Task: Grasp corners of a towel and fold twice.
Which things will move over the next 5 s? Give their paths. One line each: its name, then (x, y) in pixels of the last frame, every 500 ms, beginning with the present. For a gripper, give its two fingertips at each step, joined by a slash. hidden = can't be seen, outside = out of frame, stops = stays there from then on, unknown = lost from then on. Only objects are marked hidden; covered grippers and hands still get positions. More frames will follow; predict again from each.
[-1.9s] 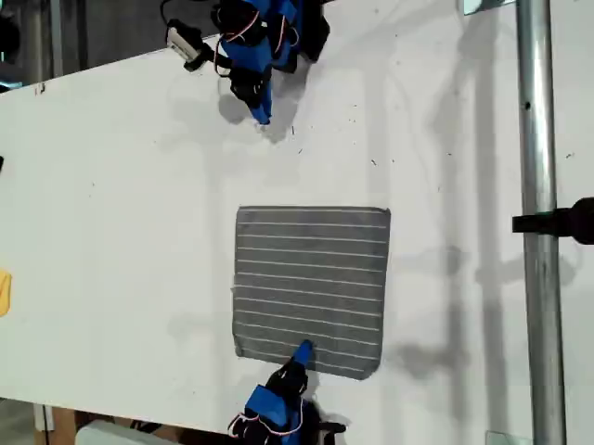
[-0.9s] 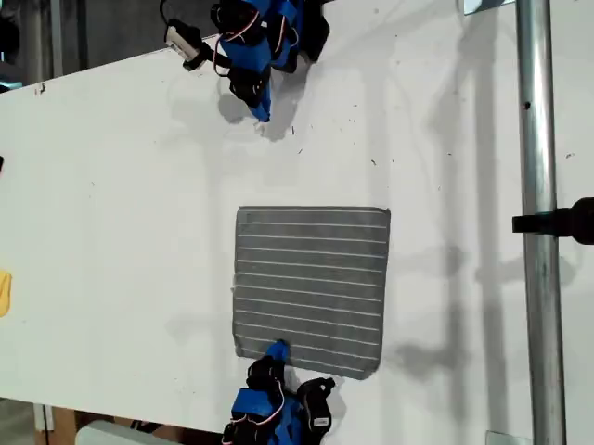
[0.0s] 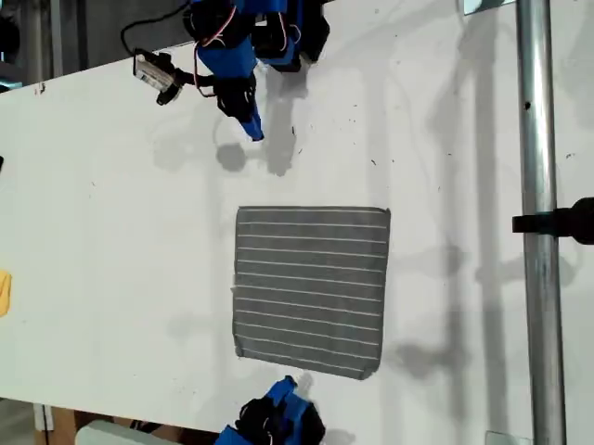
gray striped towel: (310, 289) (310, 289) (310, 289) (310, 289) (310, 289) (310, 285) (309, 278) (308, 273) stops
robot's left gripper: (291, 375)/(291, 375) (307, 388)/(307, 388) (315, 388)/(315, 388) (317, 386)/(317, 386) (320, 381)/(320, 381) (321, 378)/(321, 378) (320, 377)/(320, 377) (322, 372)/(322, 372) (346, 354)/(335, 363) (365, 343)/(353, 355) (378, 343)/(367, 356)
robot's right gripper: (256, 134)/(256, 134) (288, 187)/(288, 187) (331, 211)/(334, 214) (354, 217)/(372, 231) (359, 211)/(379, 224) (356, 202)/(373, 215) (348, 178)/(365, 193) (350, 182)/(351, 183) (351, 186)/(351, 186) stops

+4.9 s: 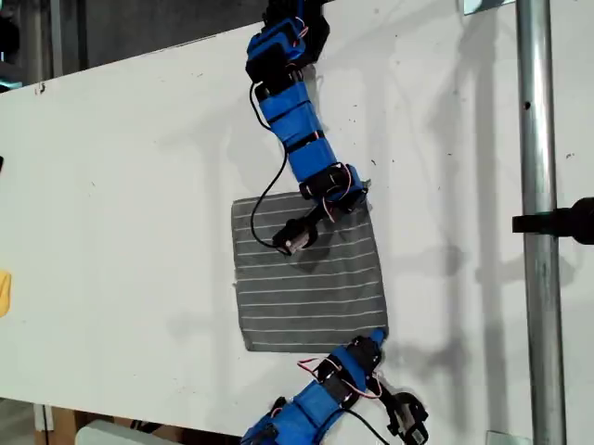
gray striped towel: (308, 273) (311, 273) (312, 271) (321, 267) (315, 265) (289, 267) (287, 268) (291, 267) (295, 269) (298, 275) (298, 276)
robot's left gripper: (377, 344)/(366, 356) (381, 342)/(374, 351) (382, 340)/(381, 340) (388, 320)/(387, 321) (332, 325)/(332, 326) (272, 332)/(272, 333) (280, 332)/(280, 333) (307, 330)/(306, 331) (306, 345)/(307, 353) (303, 359)/(303, 360) (303, 341)/(302, 359)
robot's right gripper: (351, 188)/(351, 188) (351, 188)/(351, 188) (350, 189)/(350, 189) (366, 185)/(366, 185) (323, 192)/(323, 192) (248, 202)/(248, 202) (267, 195)/(267, 196) (291, 191)/(292, 192) (291, 186)/(305, 202) (269, 154)/(282, 177) (274, 167)/(287, 191)

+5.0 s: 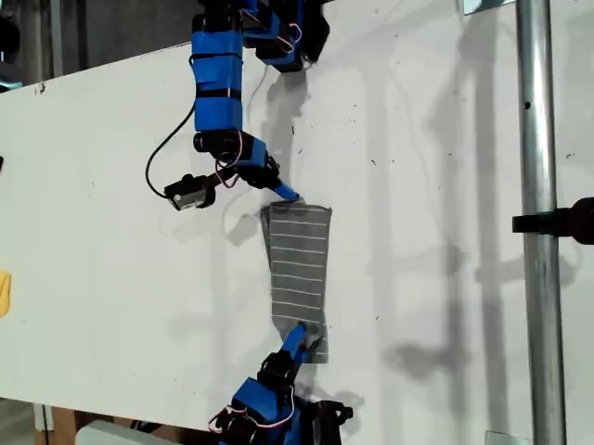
gray striped towel: (298, 276) (298, 281) (298, 281) (298, 281) (298, 281) (298, 281) (298, 281) (298, 282) (295, 249) (288, 184) (289, 198)
robot's left gripper: (303, 341)/(302, 359) (299, 357)/(296, 385) (320, 391)/(318, 412) (351, 390)/(351, 390) (349, 378)/(349, 378) (346, 373)/(346, 374) stops
robot's right gripper: (274, 167)/(287, 191) (278, 169)/(292, 192) (282, 156)/(295, 182) (284, 112)/(289, 142) (281, 106)/(279, 139) (281, 139)/(281, 172) (282, 174)/(285, 206) (281, 204)/(283, 233) (278, 205)/(278, 205) (263, 124)/(263, 125) (272, 204)/(272, 204)

